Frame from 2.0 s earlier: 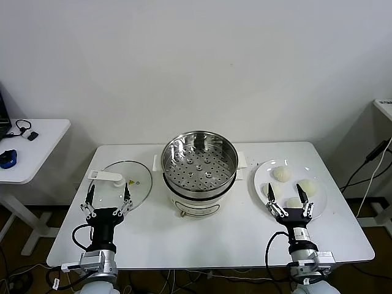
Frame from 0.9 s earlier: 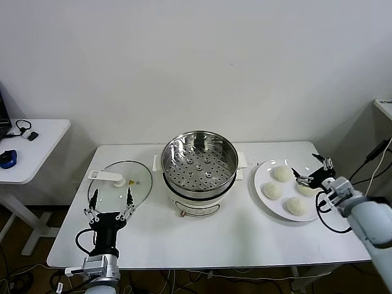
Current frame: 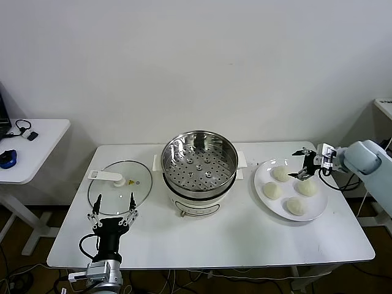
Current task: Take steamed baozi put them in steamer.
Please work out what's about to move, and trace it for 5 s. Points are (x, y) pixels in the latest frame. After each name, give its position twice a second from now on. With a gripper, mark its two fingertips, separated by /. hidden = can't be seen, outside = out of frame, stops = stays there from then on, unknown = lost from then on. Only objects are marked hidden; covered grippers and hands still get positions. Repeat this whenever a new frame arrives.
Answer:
white baozi: (282, 173) (282, 173) (282, 173) (282, 173) (282, 173) (281, 171) (277, 160) (273, 148) (243, 138) (213, 137) (202, 145)
robot's left gripper: (99, 192)/(130, 190) (97, 197)/(128, 194) (96, 199)/(126, 196) (93, 199)/(124, 196) (93, 199)/(124, 196) (93, 199)/(124, 195) (92, 198)/(122, 194) (92, 197)/(123, 193) (94, 196)/(125, 193) (92, 196)/(122, 192) (90, 197)/(120, 193)
robot's right gripper: (288, 159)/(284, 178) (285, 160)/(288, 179) (287, 160)/(292, 178) (282, 165)/(286, 183) (279, 166)/(283, 184) (279, 169)/(282, 183) (279, 165)/(282, 177) (263, 142)/(271, 155) (231, 135)/(244, 145) (204, 135)/(218, 142) (194, 145)/(207, 151)

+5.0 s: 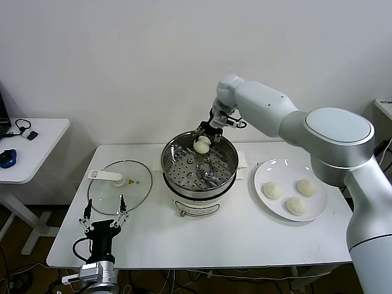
white baozi: (273, 190) (273, 190) (273, 190) (273, 190) (273, 190) (273, 190) (273, 190) (273, 190) (273, 190) (273, 189) (264, 171)
robot's right gripper: (194, 145)/(207, 151) (188, 146)/(204, 155) (189, 141)/(208, 151) (205, 139)/(226, 152) (247, 143)/(260, 163) (270, 165)/(277, 184) (272, 176)/(278, 194) (270, 181)/(276, 199) (268, 182)/(273, 201) (269, 185)/(273, 198) (263, 170)/(268, 183)

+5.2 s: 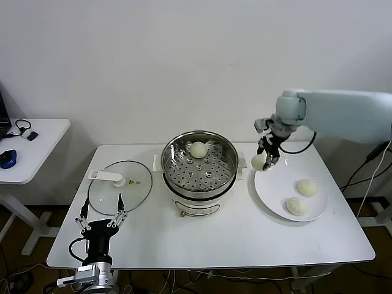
white baozi: (260, 162) (230, 148) (200, 153) (187, 160) (183, 163) (181, 165) stops
robot's right gripper: (255, 158)/(261, 171) (225, 142)/(230, 156) (194, 151)/(199, 165) (182, 158)/(185, 171) (178, 157)/(182, 176) (195, 145)/(201, 165) (244, 146)/(253, 166) (277, 171)/(286, 191) (290, 191)/(299, 211) (294, 197)/(303, 217) (293, 200)/(300, 216)

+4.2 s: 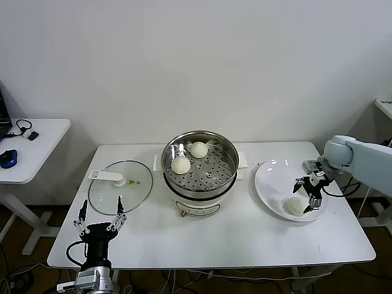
white baozi: (296, 206) (295, 204) (293, 201) (276, 193) (250, 182) (223, 170) (205, 173) (199, 180) stops
robot's right gripper: (292, 194)/(302, 215) (294, 199)/(303, 219) (292, 201)/(298, 213) (278, 180)/(285, 193) (244, 149)/(256, 161) (212, 155)/(227, 162) (196, 174)/(211, 178) (189, 178)/(209, 183) (197, 165)/(220, 172) (243, 146)/(262, 162) (283, 154)/(297, 172)

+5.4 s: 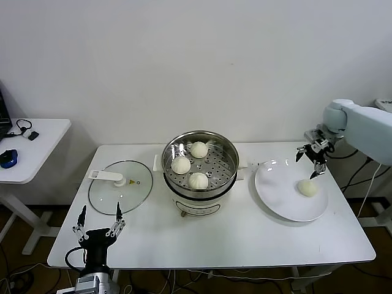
white baozi: (307, 187) (307, 187) (307, 187) (306, 187) (307, 182) (297, 161) (263, 146) (233, 149) (220, 156) (218, 163) (217, 164)
robot's left gripper: (84, 203)/(116, 199) (85, 205)/(118, 201) (85, 205)/(117, 202) (84, 205)/(116, 201) (83, 204)/(116, 201) (87, 201)/(119, 198) (89, 197)/(122, 194) (86, 196)/(118, 192) stops
robot's right gripper: (294, 162)/(307, 180) (304, 173)/(316, 191) (304, 178)/(314, 197) (302, 180)/(311, 198) (304, 182)/(310, 193) (298, 160)/(305, 171) (263, 141)/(269, 154) (233, 143)/(238, 156) (216, 151)/(220, 163) (214, 154)/(220, 170) (216, 142)/(221, 162)

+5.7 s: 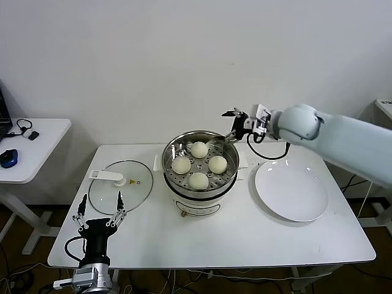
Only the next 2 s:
robot's right gripper: (220, 120)/(214, 141) (240, 114)/(224, 133) (259, 131)/(235, 142) (262, 179)/(237, 184) (263, 195)/(238, 199)

